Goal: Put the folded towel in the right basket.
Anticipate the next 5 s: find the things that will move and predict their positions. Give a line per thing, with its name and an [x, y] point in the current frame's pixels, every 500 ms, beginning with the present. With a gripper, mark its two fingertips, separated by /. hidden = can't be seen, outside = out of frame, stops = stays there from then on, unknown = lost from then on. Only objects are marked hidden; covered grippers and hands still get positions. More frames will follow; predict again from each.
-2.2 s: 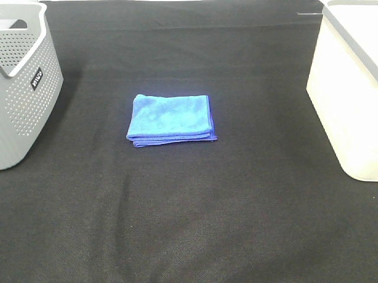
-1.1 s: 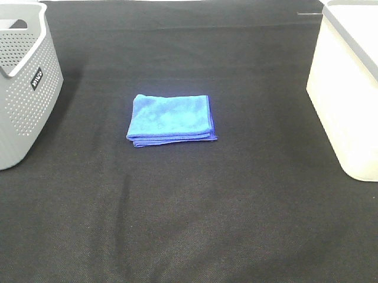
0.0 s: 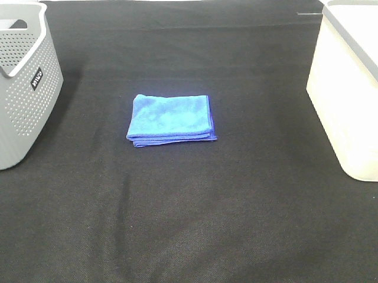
folded blue towel: [171, 120] [171, 120] [171, 120] [171, 120] [171, 120] [171, 120] [171, 120] [171, 120] [171, 120] [163, 122] [165, 114]
black robot gripper: outside outside outside outside outside outside [208, 67]/[250, 90] [199, 91]/[233, 110] [190, 100]/[221, 119] [168, 121]/[194, 127] [174, 114]/[180, 114]

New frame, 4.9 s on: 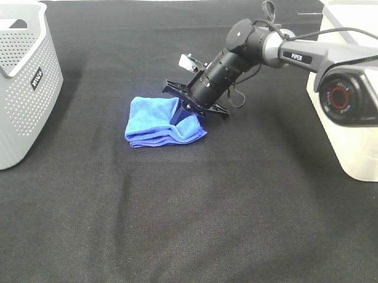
folded blue towel: [164, 122] [175, 59] [219, 1] hidden [376, 52] hidden hidden hidden hidden hidden hidden
black robot gripper: [174, 124]/[180, 124] [177, 48]/[182, 50] outside outside outside outside outside outside outside outside outside

